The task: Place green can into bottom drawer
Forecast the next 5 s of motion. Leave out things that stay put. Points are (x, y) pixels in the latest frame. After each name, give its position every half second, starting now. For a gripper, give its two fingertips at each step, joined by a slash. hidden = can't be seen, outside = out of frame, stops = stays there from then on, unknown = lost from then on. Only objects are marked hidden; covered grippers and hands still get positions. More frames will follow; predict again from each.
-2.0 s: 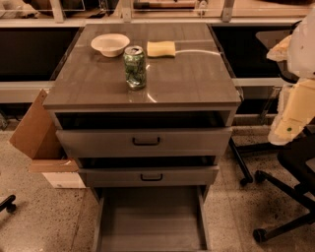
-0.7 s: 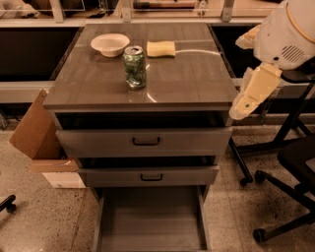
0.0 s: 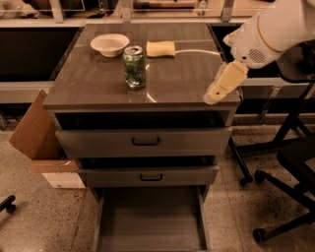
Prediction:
robot gripper: (208, 100)/(224, 40) (190, 89)/(211, 35) (174, 78)/(196, 29) (163, 72)/(186, 27) (150, 69)/(174, 27) (148, 69)/(172, 27) (144, 70)/(165, 27) (139, 73)/(158, 31) (135, 69)/(148, 40) (133, 65)/(139, 48) (131, 65)/(137, 47)

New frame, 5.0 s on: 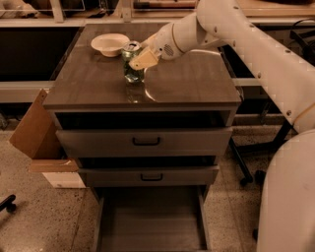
green can: (133, 62) (131, 58) (131, 59) (132, 64) (132, 68) (131, 98) (129, 128) (130, 138) (133, 164) (135, 177) (137, 190)
robot gripper: (131, 65)/(137, 47) (131, 61)/(136, 41) (132, 63)/(137, 42) (133, 68)/(138, 47) (134, 73)/(139, 52) (132, 104)/(138, 80) (130, 134)/(136, 109) (130, 144)/(135, 119) (133, 171)/(137, 146) (135, 183)/(139, 160) (136, 196)/(141, 174)

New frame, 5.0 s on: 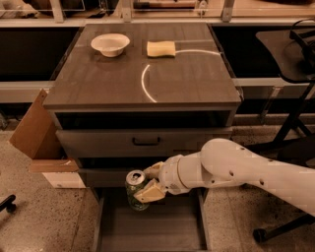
green can: (137, 190) (140, 195) (142, 201) (143, 205) (141, 209) (141, 211) (138, 212) (134, 215) (130, 218) (125, 221) (121, 224)
robot gripper: (136, 196)/(141, 174) (138, 202)/(143, 181) (141, 208)/(145, 188) (142, 213)/(146, 194) (140, 217)/(144, 198) (140, 218)/(143, 199) (139, 219)/(141, 200) (135, 222)/(136, 203) (131, 225)/(132, 206) (127, 228)/(127, 209) (123, 231)/(123, 212)

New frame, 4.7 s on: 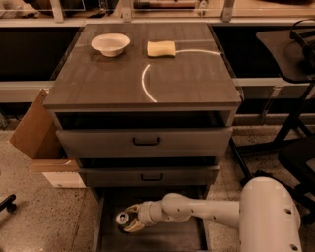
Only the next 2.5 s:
robot gripper: (125, 229)/(125, 211) (121, 232)/(121, 213) (121, 235)/(122, 212) (122, 238)/(125, 208) (123, 242)/(128, 204) (134, 241)/(138, 199)

